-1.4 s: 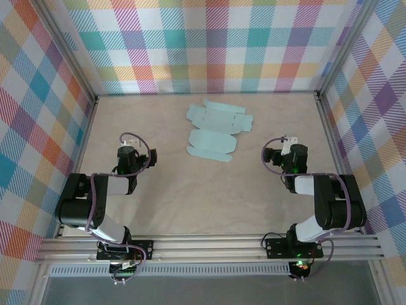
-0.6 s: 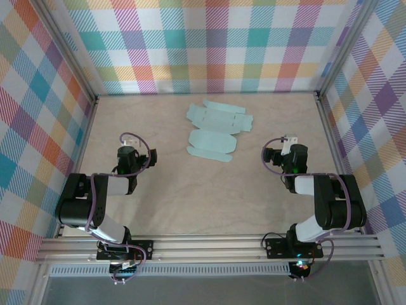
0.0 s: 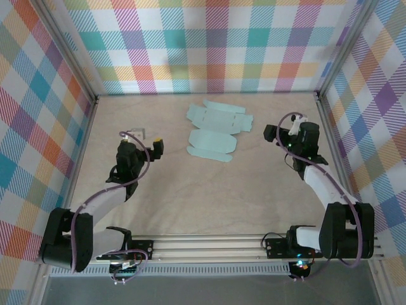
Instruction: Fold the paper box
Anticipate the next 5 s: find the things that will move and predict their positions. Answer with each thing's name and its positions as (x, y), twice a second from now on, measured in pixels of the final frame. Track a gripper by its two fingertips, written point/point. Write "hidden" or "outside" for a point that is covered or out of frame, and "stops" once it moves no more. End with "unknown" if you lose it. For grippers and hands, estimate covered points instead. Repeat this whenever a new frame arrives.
light blue paper box: (217, 130) (217, 131) (216, 133) (216, 134) (210, 146) (205, 157) (205, 157) (199, 161) (195, 164) stops
robot's left gripper: (135, 138)/(158, 139) (171, 146)/(192, 151) (165, 151)/(187, 157) (161, 155)/(183, 159) (166, 157)/(187, 160) (170, 155)/(190, 159) (165, 154)/(186, 158) (165, 157)/(186, 161) (174, 155)/(194, 155) (179, 159)/(186, 155) (180, 165)/(187, 161)
robot's right gripper: (268, 127)/(287, 132) (246, 134)/(251, 139) (239, 126)/(242, 130) (239, 137)/(239, 137) (229, 144)/(238, 154) (226, 116)/(241, 121) (218, 128)/(231, 133) (222, 147)/(231, 151) (223, 160)/(233, 166) (225, 151)/(233, 158) (220, 151)/(228, 158)

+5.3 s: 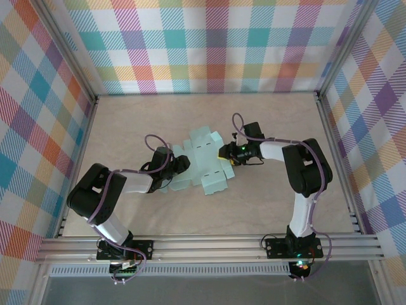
robot's left gripper: (180, 165)/(187, 161) (179, 165)/(187, 161) (179, 165)/(187, 161) (179, 165)/(187, 161) (176, 165)/(184, 161) (158, 160)/(166, 154) (157, 165)/(166, 159) (158, 163)/(169, 158) (174, 130)/(188, 134) (202, 121)/(207, 128) (209, 131)/(210, 136)
robot's right gripper: (218, 156)/(224, 160) (222, 157)/(225, 158) (223, 156)/(224, 156) (221, 156)/(221, 156) (220, 152)/(220, 152) (225, 146)/(225, 146) stops

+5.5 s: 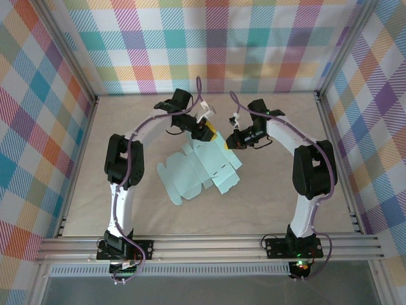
light blue paper box: (200, 165) (199, 164) (201, 164) (207, 164) (206, 165) (206, 166) (206, 165) (208, 166) (211, 168) (212, 167) (213, 163)
robot's left gripper: (215, 133)/(217, 137) (217, 134)/(219, 137) (221, 136)/(224, 140) (205, 130)/(210, 135) (190, 139)/(196, 142) (189, 145)/(193, 147) (192, 148)/(194, 149) (195, 151)/(195, 151) (201, 156)/(201, 156) (206, 157)/(206, 157) (204, 146)/(212, 155)
robot's right gripper: (225, 148)/(225, 148) (225, 148)/(225, 148) (225, 150)/(225, 150) (232, 150)/(232, 150) (232, 150)/(232, 150) (232, 149)/(232, 149) (232, 149)/(232, 149) (232, 148)/(232, 148) (233, 146)/(233, 146) (232, 144)/(232, 144) (235, 144)/(235, 144)

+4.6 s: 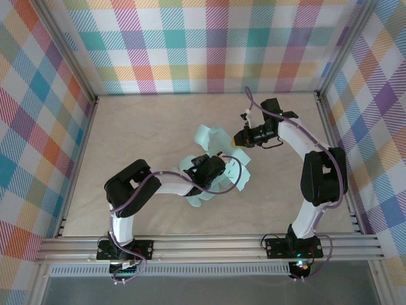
light blue paper box: (213, 166) (213, 163) (213, 161) (208, 170) (205, 175) (208, 172) (210, 173) (214, 183) (219, 193) stops
robot's left gripper: (206, 157)/(206, 157) (202, 143)/(212, 152) (173, 132)/(188, 136) (145, 131)/(160, 127) (151, 139)/(164, 134) (151, 141)/(165, 135) (155, 140)/(168, 134) (163, 142)/(176, 138) (171, 150)/(184, 147) (179, 160)/(189, 158) (187, 169)/(193, 170)
robot's right gripper: (232, 144)/(232, 144) (236, 143)/(236, 143) (234, 144)/(234, 144) (221, 148)/(221, 148) (218, 153)/(218, 153) (216, 148)/(216, 148) (213, 155)/(213, 155) (217, 166)/(217, 166) (223, 169)/(223, 169) stops

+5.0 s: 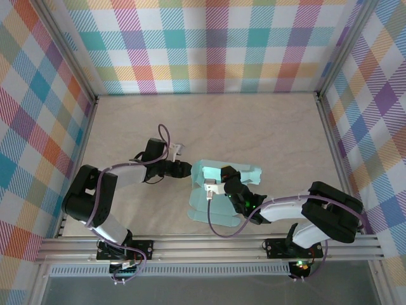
robot's left gripper: (187, 169)/(193, 170) (190, 173)/(194, 175) (193, 175)/(196, 177) (194, 175)/(200, 179) (168, 160)/(178, 162) (177, 161)/(185, 161) (195, 164)/(200, 167) (197, 170)/(202, 173) (198, 171)/(204, 175) (201, 172)/(205, 176) (201, 175)/(206, 178)

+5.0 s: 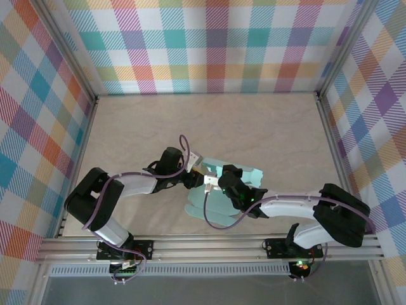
light blue paper box: (221, 190) (221, 187) (218, 188) (214, 188) (213, 188) (213, 187) (215, 186) (218, 184) (221, 182) (222, 179) (223, 175)
robot's left gripper: (201, 175)/(206, 178) (201, 176)/(205, 179) (199, 175)/(203, 177) (197, 173)/(201, 175) (198, 170)/(202, 172) (198, 168)/(202, 170) (200, 168)/(201, 168) (205, 169)/(205, 169) (205, 161)/(206, 161) (208, 155)/(208, 155) (213, 156)/(214, 157)
robot's right gripper: (225, 166)/(225, 166) (224, 166)/(224, 166) (222, 167)/(222, 167) (219, 169)/(219, 169) (219, 171)/(219, 171) (218, 171)/(218, 171) (218, 171)/(218, 171) (216, 180)/(220, 166) (207, 172)/(220, 151) (234, 128)/(255, 124) (240, 135)/(247, 141)

